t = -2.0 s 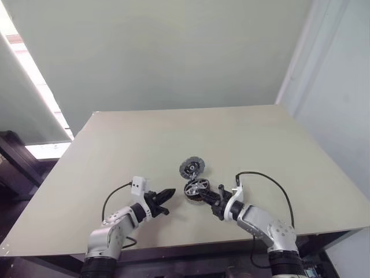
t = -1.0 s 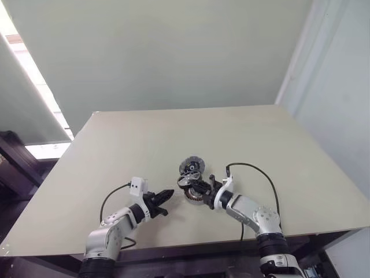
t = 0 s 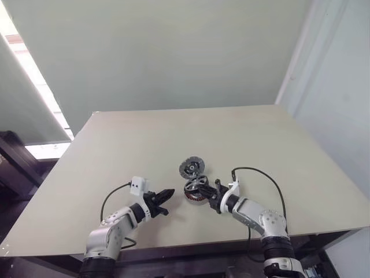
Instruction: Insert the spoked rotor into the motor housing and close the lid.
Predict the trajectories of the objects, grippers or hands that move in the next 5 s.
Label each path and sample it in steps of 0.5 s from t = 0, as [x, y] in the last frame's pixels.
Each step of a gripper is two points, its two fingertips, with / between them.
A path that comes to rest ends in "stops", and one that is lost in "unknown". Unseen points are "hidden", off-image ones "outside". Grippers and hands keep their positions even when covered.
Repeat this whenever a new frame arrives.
right gripper: [197, 186]/[198, 189] [197, 186]/[198, 189] [196, 186]/[197, 191] [191, 182]/[189, 195] [192, 186]/[186, 194] [201, 195]/[186, 203] [199, 185]/[188, 194] [196, 182]/[191, 192] [195, 183]/[190, 192] [202, 189]/[200, 196] [203, 195]/[199, 202]

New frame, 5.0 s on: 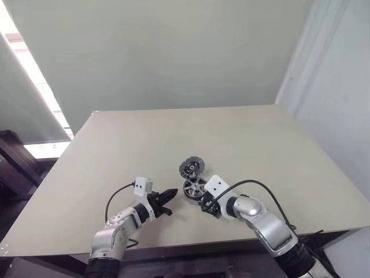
round grey motor lid: [192, 167] [192, 167] [192, 167] [200, 166] [206, 165] stops
right gripper: [203, 195]/[199, 202] [201, 193]/[196, 200] [199, 193]/[194, 201] [200, 191]/[194, 199] [197, 189]/[191, 196] [197, 186]/[192, 193] [197, 184]/[193, 192] [197, 183]/[193, 191] [197, 182]/[193, 191] [199, 179]/[196, 187] [200, 176]/[198, 184]

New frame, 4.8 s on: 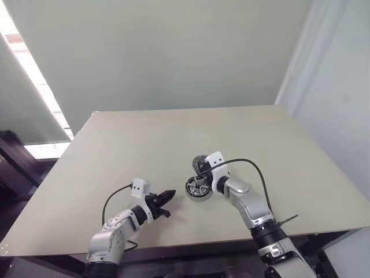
right gripper: [200, 173]/[198, 182] [200, 180]/[198, 186] [204, 180]/[202, 186] [207, 180]/[206, 186] [208, 193]/[204, 200] [204, 205]/[197, 213] [203, 201]/[195, 209] [201, 200]/[194, 208] [202, 199]/[194, 207] stops

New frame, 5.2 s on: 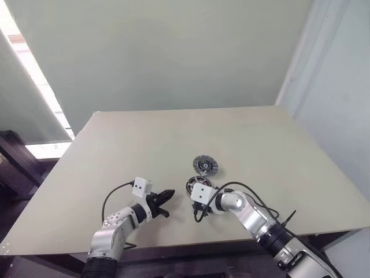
spoked metal rotor: [198, 186] [197, 186] [195, 195] [189, 201] [187, 203] [186, 203] [186, 203] stops
round motor housing: [198, 189] [198, 188] [195, 197] [190, 203] [187, 205] [187, 205] [187, 205] [187, 205] [188, 204] stops
round grey motor lid: [205, 166] [204, 170] [209, 180] [203, 182] [198, 184] [198, 185] [198, 185] [198, 185] [200, 186] [204, 186] [203, 186]
left gripper: [175, 189]/[175, 191] [175, 189]/[175, 191] [175, 189]/[175, 191] [175, 190]/[175, 191] [172, 192]/[172, 194] [168, 193]/[168, 195] [166, 196]/[166, 198] [165, 199]/[165, 200] [167, 199]/[167, 201] stops
right gripper: [201, 196]/[194, 204] [202, 195]/[195, 203] [193, 194]/[188, 204] [186, 196]/[181, 206] [191, 206]/[184, 216] [203, 219]/[193, 229] [202, 217]/[193, 226] [202, 215]/[195, 224] [197, 211]/[191, 220] [187, 204]/[183, 213] [183, 209]/[180, 228]

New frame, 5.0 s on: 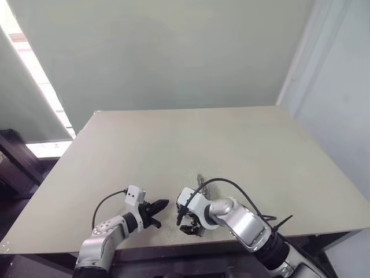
round grey motor lid: [203, 186] hidden [202, 187] [195, 191] [190, 195] [190, 194] [190, 197] [192, 201] stops
right gripper: [183, 209]/[180, 228] [179, 193]/[165, 203] [228, 174]/[218, 180] [207, 188]/[196, 201] [197, 186]/[188, 208] [194, 184]/[184, 202] [194, 186]/[186, 203] [196, 191]/[187, 207] [196, 193]/[187, 208] [196, 192]/[187, 206] [196, 191]/[187, 204]

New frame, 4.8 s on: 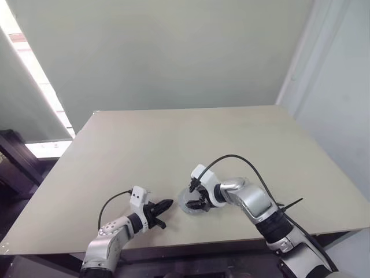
left gripper: [173, 200]/[173, 202] [173, 200]/[173, 202] [176, 199]/[176, 201] [179, 198]/[179, 200] [183, 196]/[183, 198] [185, 195]/[185, 197] [186, 195]/[186, 197] [186, 195]/[186, 197] [182, 196]/[182, 198] stops
right gripper: [195, 191]/[186, 204] [197, 191]/[187, 202] [196, 191]/[187, 203] [196, 192]/[186, 203] [195, 193]/[186, 206] [196, 189]/[185, 201] [199, 177]/[194, 181] [199, 190]/[207, 199] [194, 192]/[205, 205] [188, 193]/[201, 206] [187, 196]/[200, 207]

